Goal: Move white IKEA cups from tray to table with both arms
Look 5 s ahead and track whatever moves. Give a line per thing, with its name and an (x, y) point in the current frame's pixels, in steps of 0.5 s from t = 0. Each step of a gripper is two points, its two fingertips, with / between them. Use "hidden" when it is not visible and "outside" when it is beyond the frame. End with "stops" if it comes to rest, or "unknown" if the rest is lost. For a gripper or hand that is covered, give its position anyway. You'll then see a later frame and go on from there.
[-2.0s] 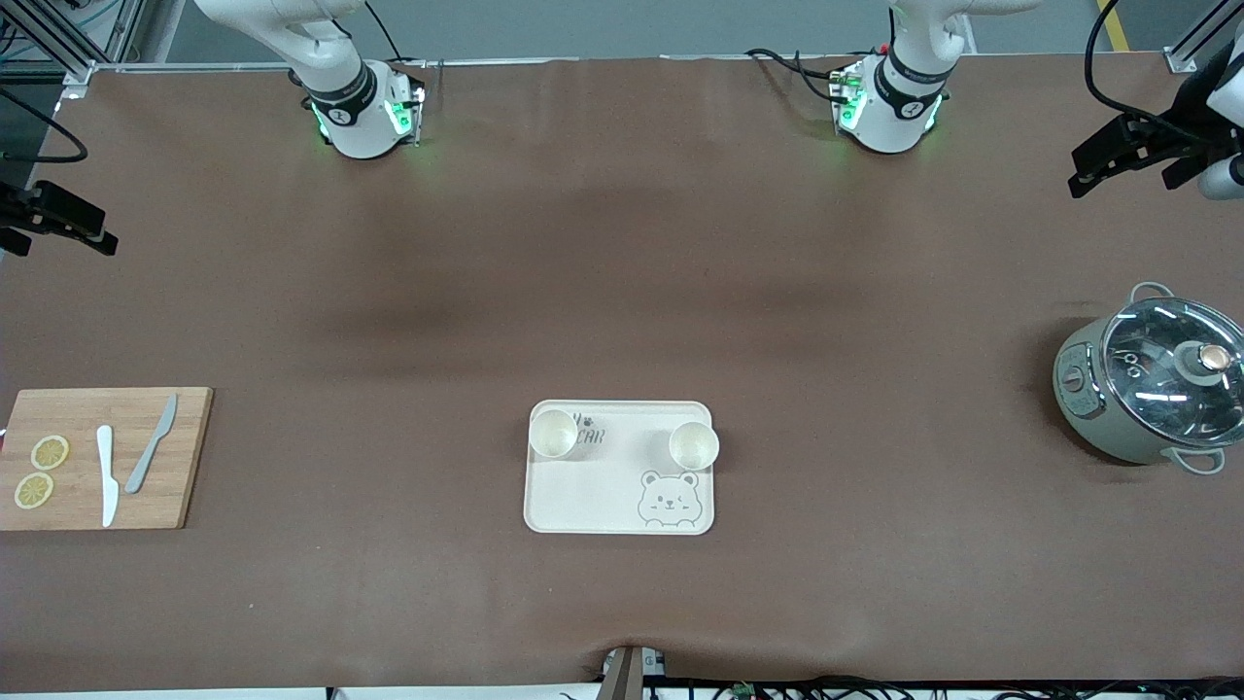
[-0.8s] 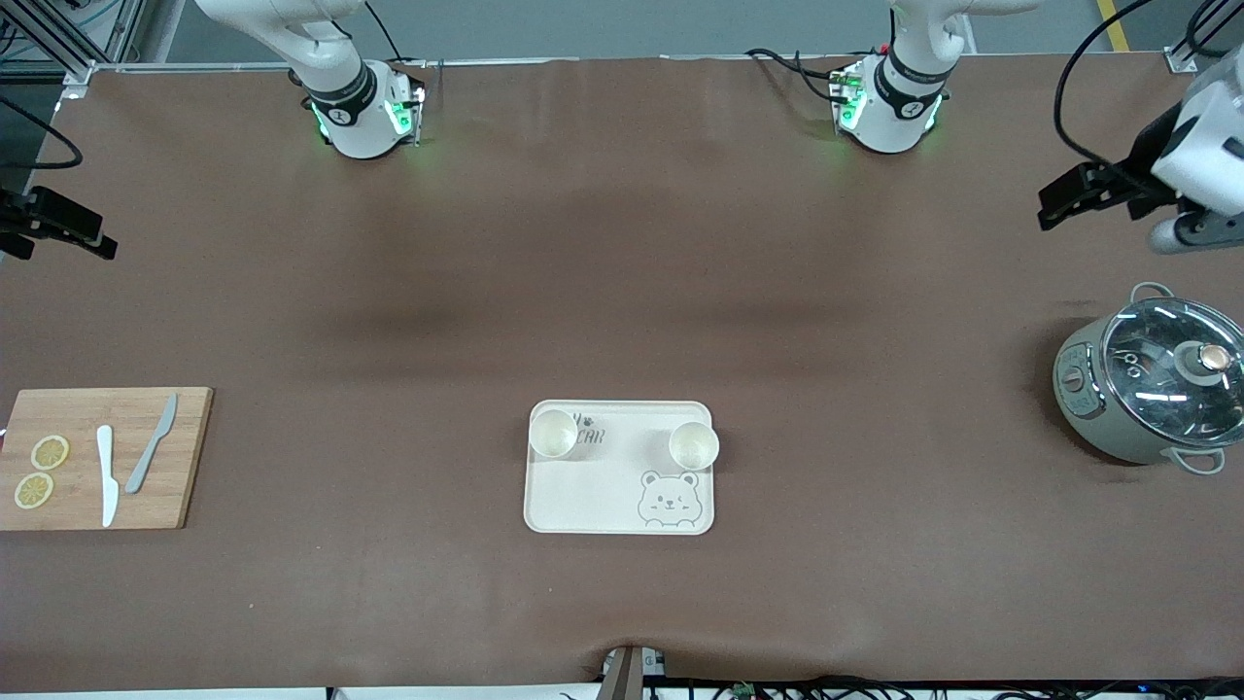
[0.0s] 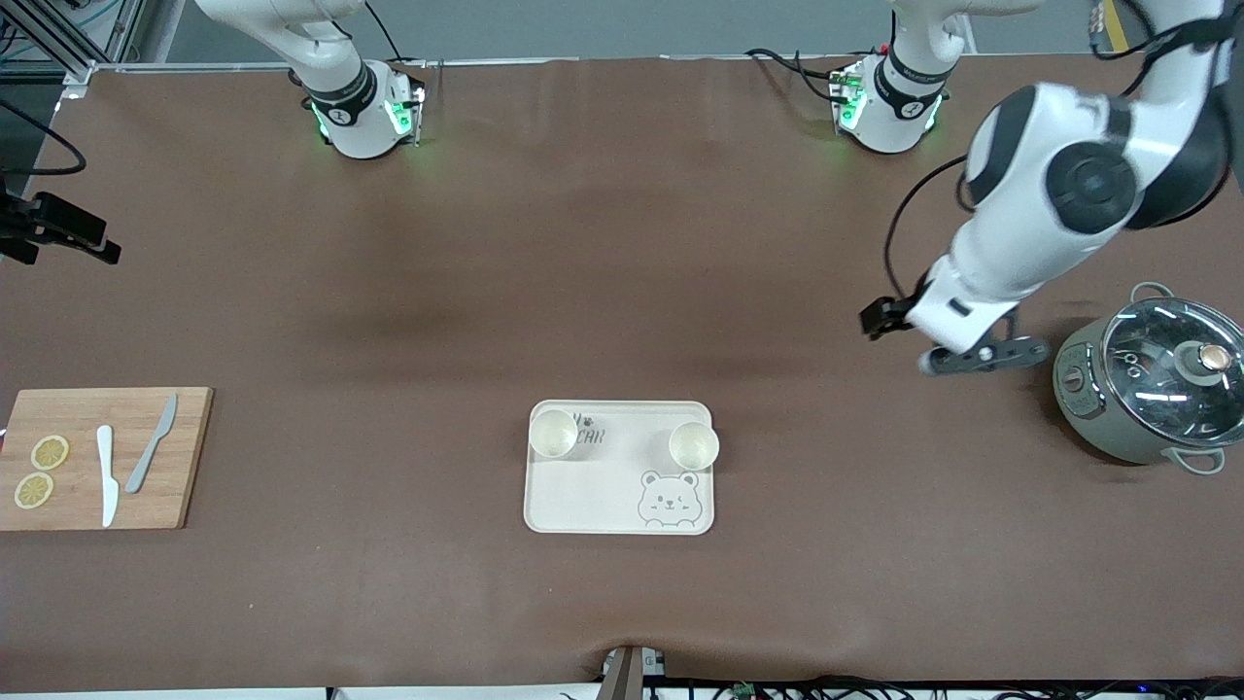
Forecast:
white cup: (694, 445) (694, 445) (694, 445) (694, 445) (692, 446) (696, 450) (752, 443) (837, 416) (889, 396) (893, 383) (899, 385)
robot's left gripper: (875, 334)/(941, 327) (766, 391)/(819, 379) (709, 439)/(754, 425) (694, 448)/(726, 439) (706, 444)/(710, 442) (705, 452)/(707, 452) (774, 442)/(776, 441) (861, 412)/(863, 412) (911, 395)/(913, 394) (910, 381)/(912, 381) (909, 391)/(932, 384)
robot's right gripper: (39, 257)/(115, 256) (45, 264)/(120, 263) (68, 279)/(141, 278) (104, 301)/(171, 300) (124, 316)/(190, 312) (185, 389)/(250, 383) (298, 427)/(356, 420) (387, 432)/(439, 435) (452, 424)/(504, 432) (481, 421)/(532, 433) (496, 426)/(536, 436)

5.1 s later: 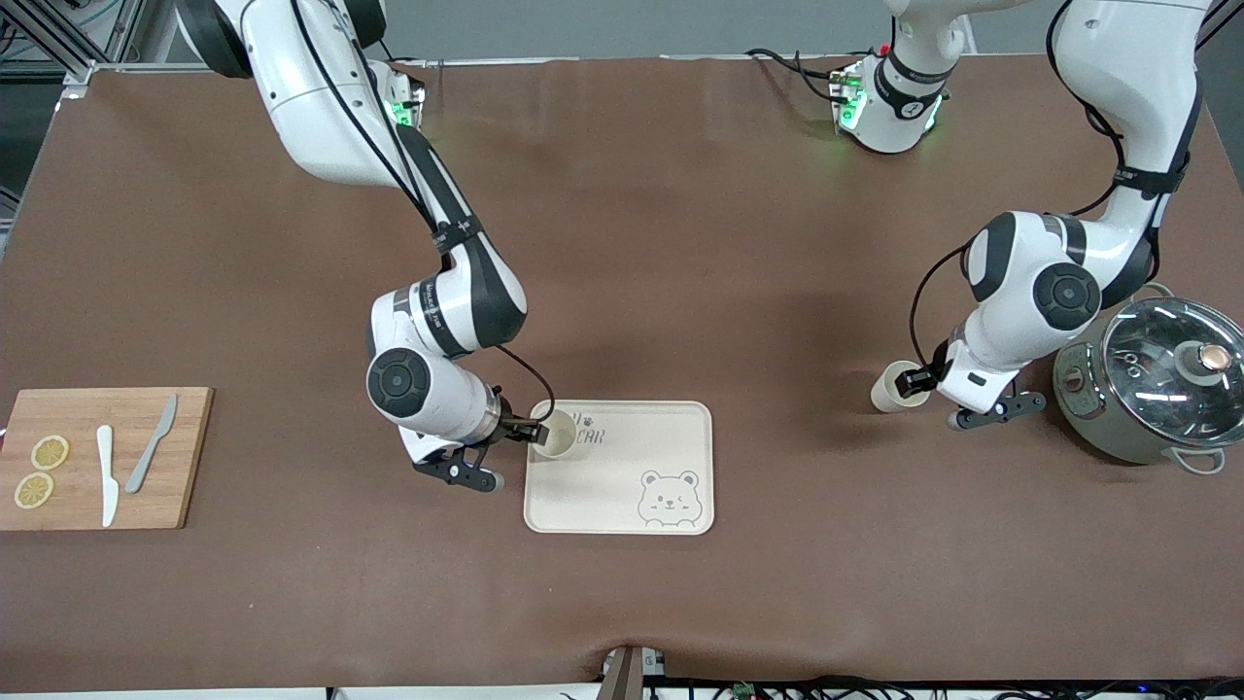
white cup: (554, 434) (554, 434) (554, 435) (549, 439) (502, 442) (407, 416) (288, 380) (249, 368) (258, 361) stops
robot's left gripper: (905, 395)/(937, 386) (956, 409)/(1014, 392) (1015, 394)/(1082, 373) (1060, 325)/(1139, 305) (1059, 259)/(1143, 242) (1088, 216)/(1178, 206) (1081, 213)/(1170, 205) (1080, 214)/(1167, 206) (1081, 209)/(1168, 201) (1086, 191)/(1174, 182) (1085, 186)/(1173, 177)
robot's right gripper: (499, 426)/(538, 437) (515, 425)/(544, 433) (525, 427)/(544, 432) (533, 434)/(534, 434) (484, 439)/(485, 439) (379, 413)/(380, 414) (251, 376)/(252, 376) (219, 365)/(220, 365) (233, 359)/(234, 359) (224, 359)/(248, 358) (185, 372)/(235, 365)

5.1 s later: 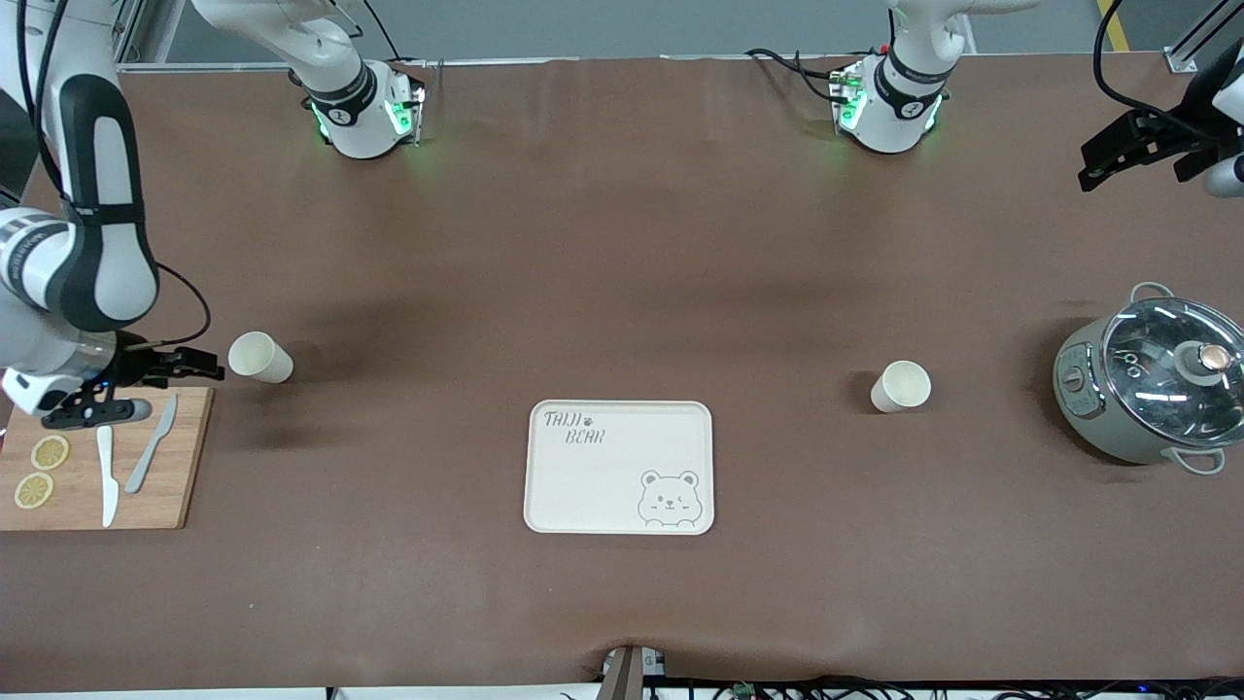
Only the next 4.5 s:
robot's left gripper: (1085, 185)/(1173, 176) (1084, 184)/(1172, 175) (1082, 183)/(1170, 174) (1081, 183)/(1169, 175) (1079, 188)/(1167, 180) (1076, 188)/(1164, 180) (1070, 183)/(1160, 177) (1068, 185)/(1156, 179) (1060, 196)/(1146, 190) (1062, 196)/(1148, 190)
robot's right gripper: (169, 381)/(221, 373) (128, 392)/(188, 387) (106, 332)/(173, 336) (69, 296)/(143, 297) (62, 295)/(139, 295) (64, 280)/(143, 278) (51, 251)/(134, 250) (38, 248)/(118, 245) (37, 245)/(123, 238) (26, 245)/(110, 240)

